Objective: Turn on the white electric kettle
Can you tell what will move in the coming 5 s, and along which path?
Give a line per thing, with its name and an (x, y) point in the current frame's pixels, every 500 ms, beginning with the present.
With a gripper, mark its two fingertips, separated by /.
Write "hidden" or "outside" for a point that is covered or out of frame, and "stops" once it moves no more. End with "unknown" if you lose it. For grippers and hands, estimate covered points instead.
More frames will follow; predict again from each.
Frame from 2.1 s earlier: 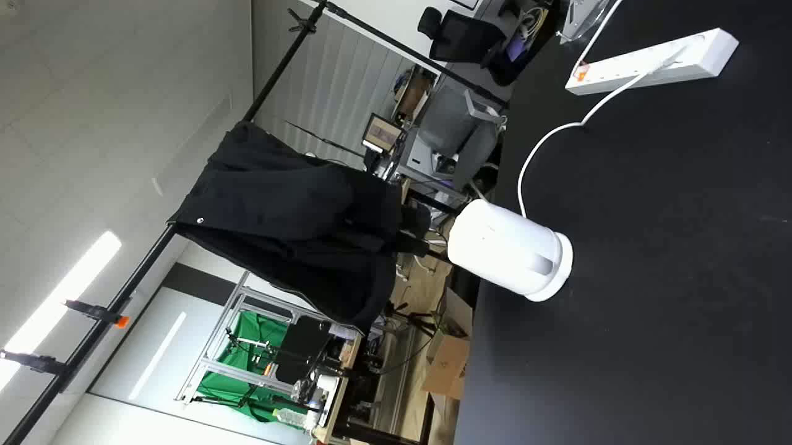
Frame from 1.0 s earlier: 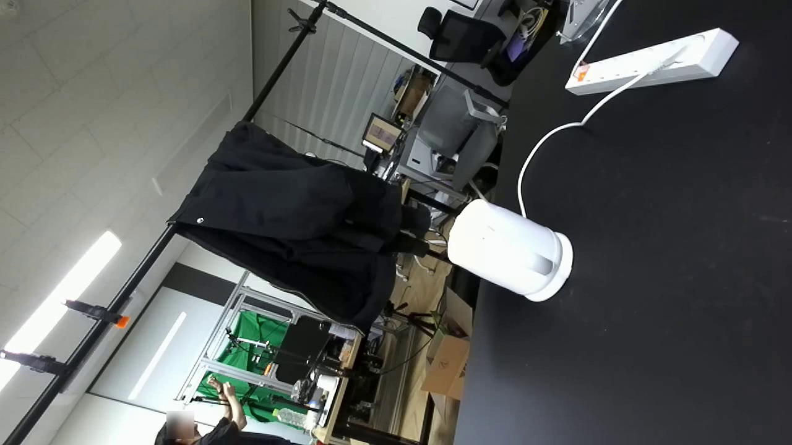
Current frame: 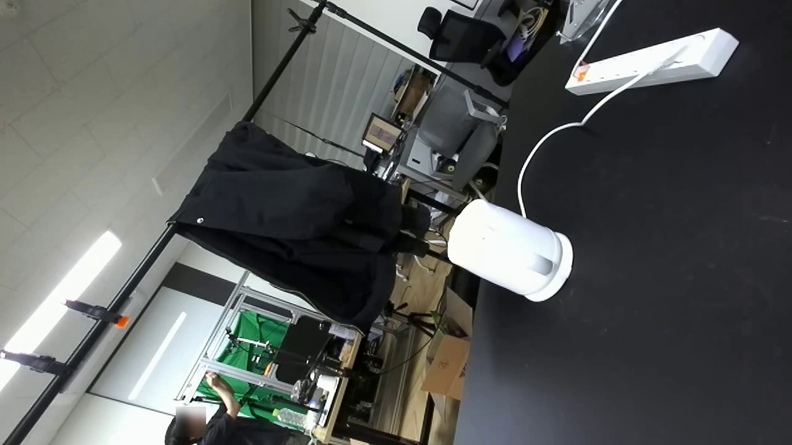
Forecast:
black robot gripper: outside outside outside outside outside (399, 7)/(395, 9) (403, 89)/(400, 93) (421, 147)/(418, 151) (427, 152)/(423, 156) (428, 153)/(425, 157) (439, 162)/(436, 166)

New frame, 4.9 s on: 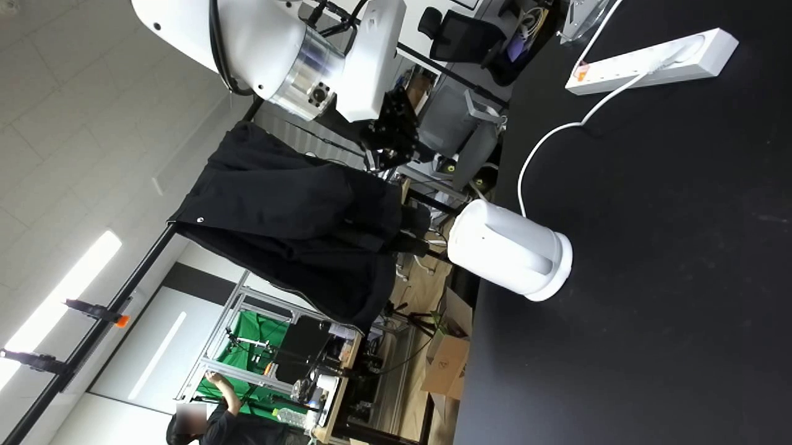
black robot gripper: (433, 156)/(429, 159) (456, 180)/(453, 184) (470, 208)/(467, 211) (477, 225)/(473, 229) (480, 230)/(476, 234) (486, 232)/(483, 236) (486, 233)/(482, 237) (485, 233)/(482, 237) (479, 229)/(476, 233) (458, 212)/(454, 216) (436, 196)/(432, 199)

